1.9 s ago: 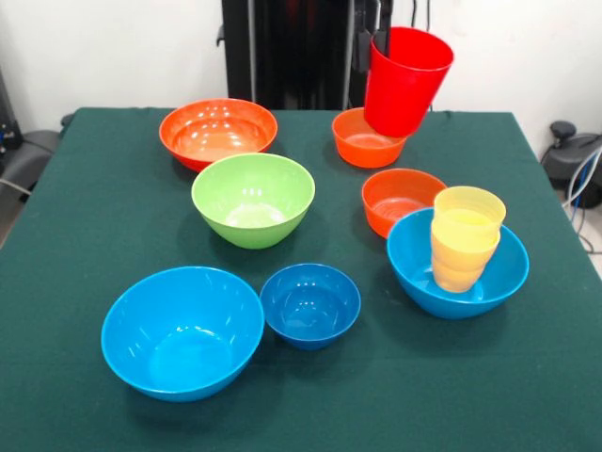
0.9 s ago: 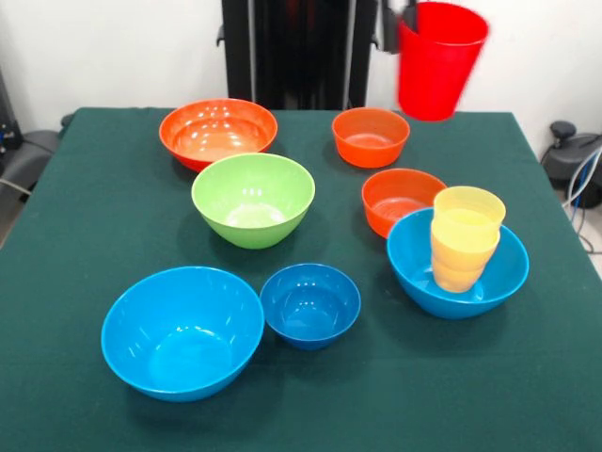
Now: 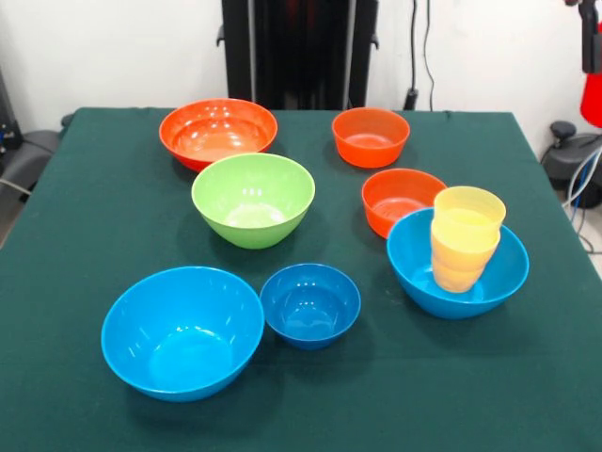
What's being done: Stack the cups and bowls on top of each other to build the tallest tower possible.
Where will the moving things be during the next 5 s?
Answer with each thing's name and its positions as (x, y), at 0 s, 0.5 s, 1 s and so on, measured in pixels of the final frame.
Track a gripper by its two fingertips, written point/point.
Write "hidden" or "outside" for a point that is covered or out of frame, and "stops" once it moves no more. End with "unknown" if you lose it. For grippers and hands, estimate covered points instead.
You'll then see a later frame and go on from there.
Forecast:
red cup: (597, 85) (591, 111) (552, 129) (505, 143) (457, 149) (436, 149) (442, 146) (466, 138) (492, 131) (491, 136) (483, 150)
gripper: outside (586, 107)/(586, 107) (535, 133)/(535, 133) (475, 142)/(475, 142) (421, 147)/(421, 147) (409, 150)/(409, 150) (415, 147)/(415, 147) (437, 142)/(437, 142) (475, 132)/(475, 132) (474, 137)/(474, 137) (462, 155)/(462, 155)

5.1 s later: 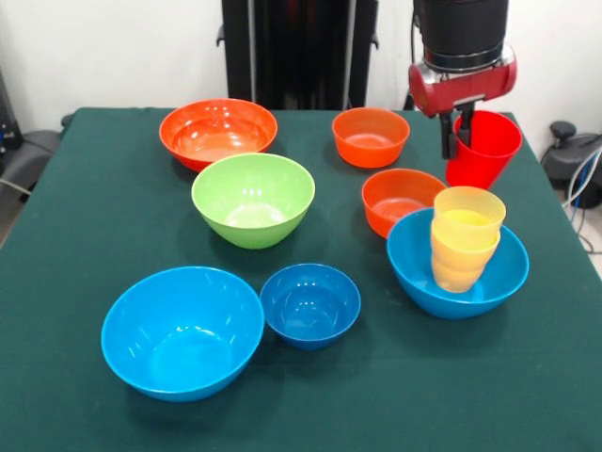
red cup: (482, 153) (494, 157) (498, 153) (488, 133) (488, 126) (492, 126) (495, 135) (498, 144) (494, 141) (493, 142) (490, 148)
gripper: (462, 155)/(462, 155) (472, 164)/(472, 164) (479, 157)/(479, 157) (467, 133)/(467, 133) (467, 126)/(467, 126) (468, 126)/(468, 126) (472, 136)/(472, 136) (474, 145)/(474, 145) (470, 141)/(470, 141) (468, 143)/(468, 143) (466, 150)/(466, 150)

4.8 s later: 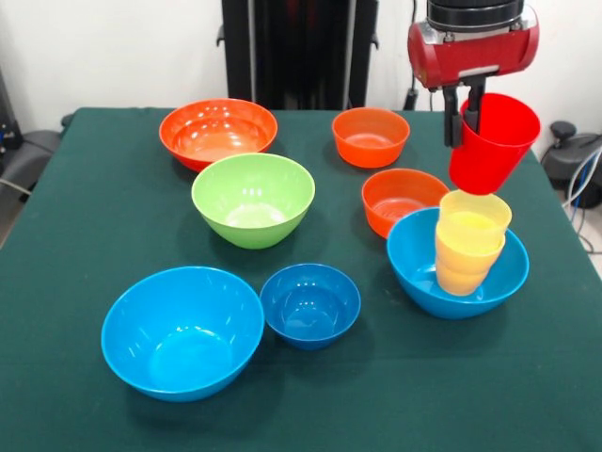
red cup: (492, 143) (487, 155) (483, 161) (495, 156) (506, 150) (512, 147) (510, 150) (509, 153) (508, 153) (506, 155) (500, 161)
gripper: (467, 145)/(467, 145) (463, 160)/(463, 160) (459, 168)/(459, 168) (462, 163)/(462, 163) (490, 151)/(490, 151) (491, 150)/(491, 150) (487, 152)/(487, 152) (489, 155)/(489, 155) (488, 155)/(488, 155) (486, 157)/(486, 157) (479, 165)/(479, 165)

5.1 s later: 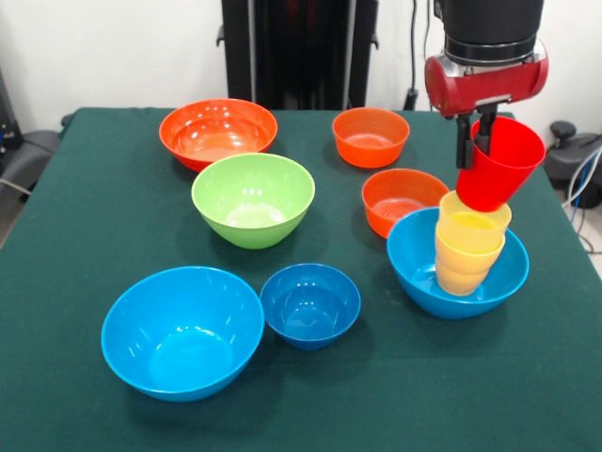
red cup: (498, 163) (491, 177) (475, 216) stops
gripper: (478, 166)/(478, 166) (478, 169)/(472, 170) (492, 166)/(455, 174) (487, 167)/(449, 174) (466, 128)/(424, 135) (388, 117)/(344, 121) (323, 149)/(281, 152) (357, 207)/(314, 213) (385, 248)/(341, 254) (356, 272)/(314, 279) (321, 275)/(279, 282)

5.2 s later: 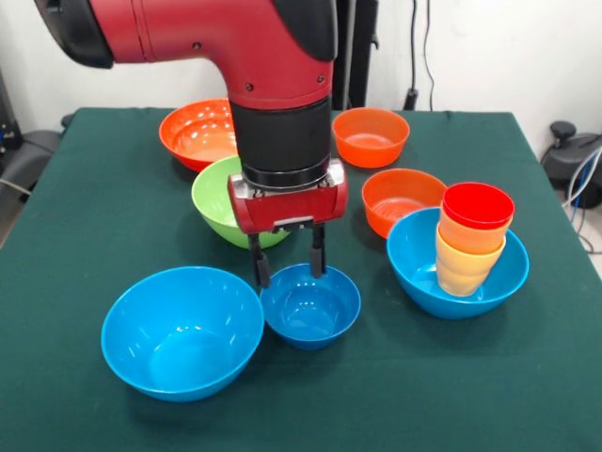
small blue bowl: (310, 306) (310, 306) (310, 306) (310, 306) (310, 306) (310, 306) (310, 306) (315, 305) (321, 299) (324, 290) (325, 284)
large blue bowl: (182, 333) (182, 333) (182, 333) (182, 333) (182, 333) (182, 333) (182, 333) (186, 322) (210, 307) (227, 302) (221, 297)
gripper: (315, 276)/(275, 283) (326, 291)/(287, 299) (330, 306)/(294, 315) (321, 303)/(284, 311) (306, 266)/(265, 273) (292, 261)/(251, 267) (275, 268)/(236, 274) (283, 276)/(246, 283) (306, 284)/(272, 292) (298, 297)/(274, 303) (292, 303)/(288, 304)

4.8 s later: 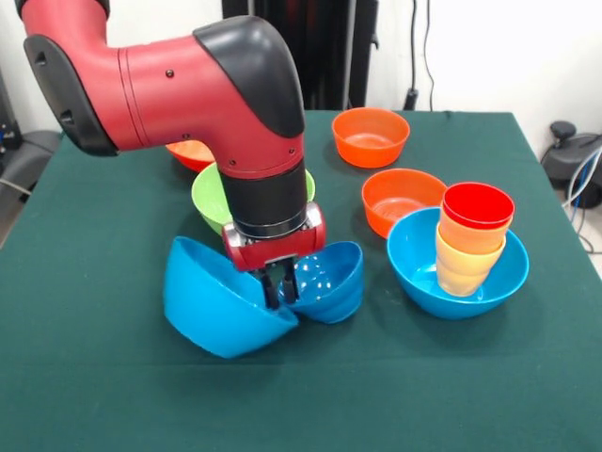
small blue bowl: (324, 283) (327, 285) (313, 291) (303, 265) (322, 234) (365, 183) (398, 144) (456, 128) (536, 117) (544, 116) (518, 128)
large blue bowl: (225, 300) (216, 293) (194, 326) (184, 330) stops
gripper: (293, 299)/(278, 303) (292, 303)/(288, 304) (286, 302)/(284, 302) (261, 276)/(261, 276) (261, 243)/(261, 243) (301, 218)/(301, 218) (333, 164)/(333, 164) (372, 136)/(372, 136) (462, 131)/(462, 131) (535, 115)/(535, 115) (499, 125)/(499, 125)

